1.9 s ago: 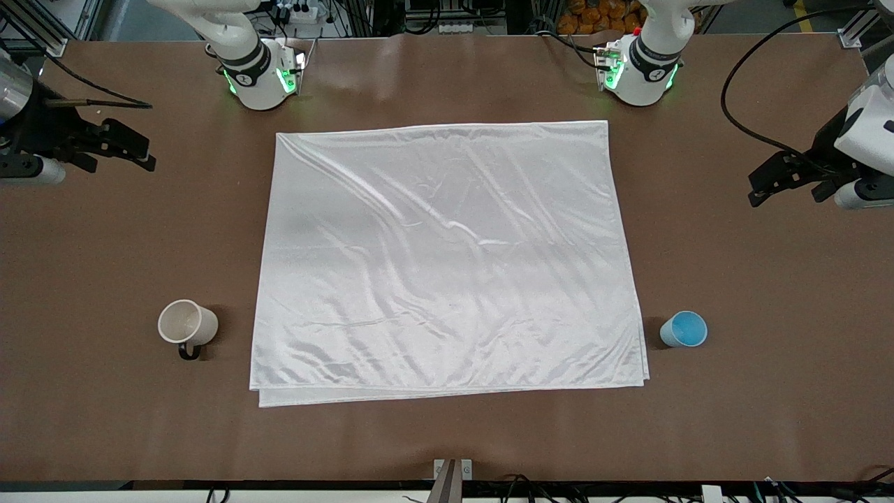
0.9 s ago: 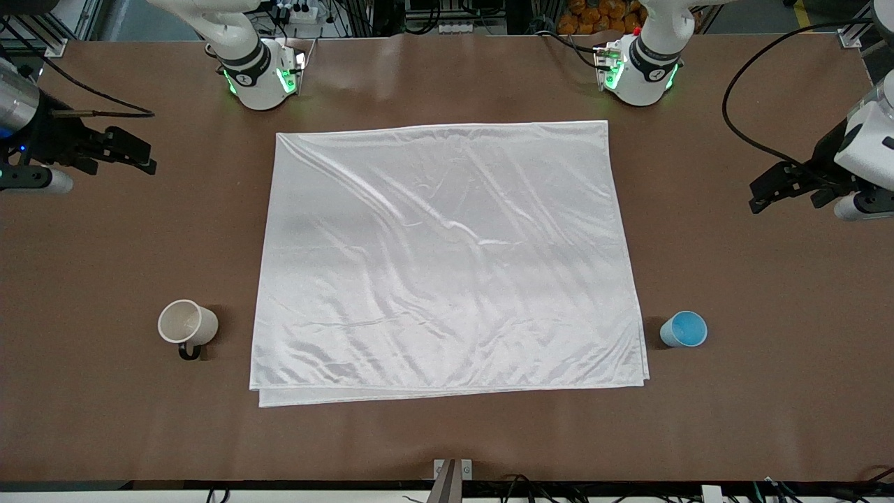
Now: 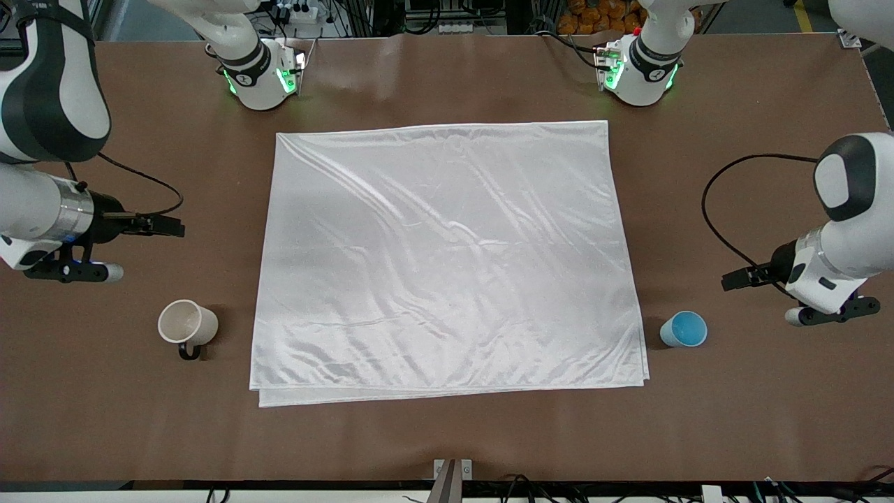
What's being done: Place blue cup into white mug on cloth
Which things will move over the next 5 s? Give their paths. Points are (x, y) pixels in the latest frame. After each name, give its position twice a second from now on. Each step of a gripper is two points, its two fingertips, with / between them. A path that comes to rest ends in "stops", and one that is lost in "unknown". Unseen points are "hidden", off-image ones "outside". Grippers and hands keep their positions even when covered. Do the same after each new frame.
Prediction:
white mug: (189, 326) (189, 326) (189, 326) (189, 326) (189, 326) (189, 326) (189, 326) (190, 324) (196, 324) (205, 321) (251, 311)
blue cup: (683, 330) (683, 330) (683, 330) (683, 330) (686, 331) (705, 315) (725, 299) (722, 279) (721, 275) (715, 274) (690, 268)
robot's left gripper: (726, 287)/(768, 278) (701, 311)/(739, 303) (691, 321)/(727, 313) (682, 333)/(714, 326) (695, 334)/(700, 333) (727, 326)/(729, 326) (738, 302)/(740, 301) (735, 283)/(738, 283) (734, 279)/(736, 279) (728, 278)/(730, 278) (707, 273)/(710, 273)
robot's right gripper: (137, 229)/(182, 231) (152, 259)/(195, 260) (162, 282)/(203, 281) (174, 315)/(214, 310) (164, 332)/(205, 326) (161, 345)/(203, 338) (158, 354)/(200, 347) (177, 354)/(200, 350) (193, 353)/(201, 352) (206, 351)/(215, 348) (239, 344)/(248, 344)

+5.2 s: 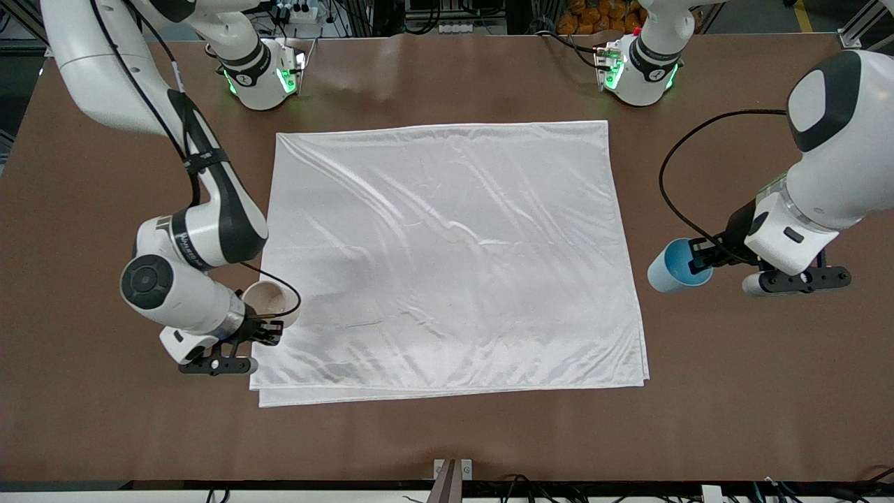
white mug: (270, 307) (332, 287) (386, 262) (412, 254) (422, 255) stops
blue cup: (680, 265) (630, 250) (580, 234) (544, 229) (522, 231) (508, 232) (487, 232) (465, 232) (441, 237) (422, 245) (422, 249)
robot's left gripper: (692, 270)/(694, 269) (638, 252)/(640, 251) (590, 234)/(592, 234) (554, 229)/(556, 228) (533, 231)/(535, 231) (518, 232)/(520, 231) (507, 231)/(509, 231) (483, 229)/(485, 228) (448, 232)/(450, 232) (434, 239)/(436, 238) (433, 243)/(435, 242)
robot's right gripper: (266, 339)/(274, 339) (326, 320)/(334, 320) (392, 288)/(400, 288) (415, 280)/(423, 280) (417, 284)/(424, 285) (404, 288)/(427, 290) (350, 311)/(388, 319) (262, 331)/(301, 334) (219, 335)/(259, 335) (216, 319)/(255, 319) (219, 280)/(259, 278)

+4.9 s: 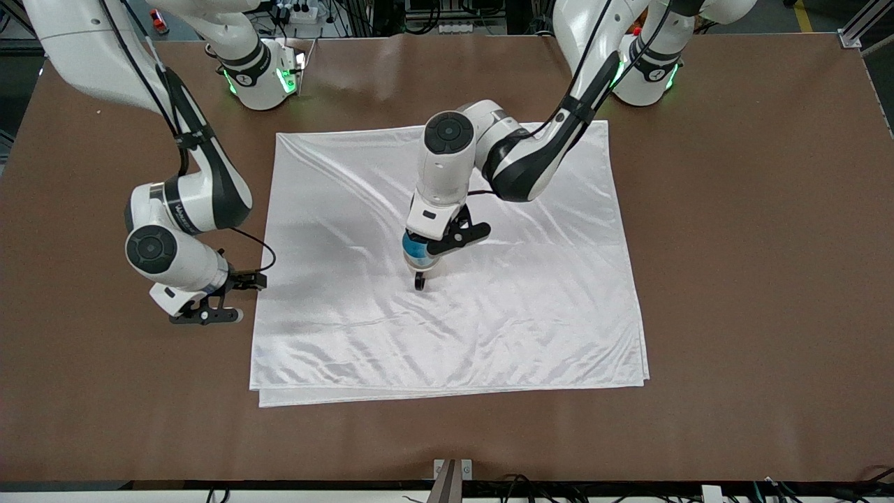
robot's left gripper: (433, 243)/(435, 242) (433, 244)/(437, 242) (421, 258)/(451, 246) (475, 265)/(521, 249) (630, 262)/(682, 244) (744, 267)/(792, 244) (781, 257)/(829, 235) (781, 244)/(834, 231) (767, 238)/(821, 227) (769, 232)/(823, 223) (776, 225)/(832, 216)
robot's right gripper: (217, 288)/(257, 286) (217, 243)/(259, 241) (206, 223)/(250, 222) (185, 206)/(232, 206) (123, 196)/(176, 195) (88, 176)/(143, 176) (63, 175)/(119, 173) (65, 175)/(122, 173) (69, 176)/(126, 173) stops

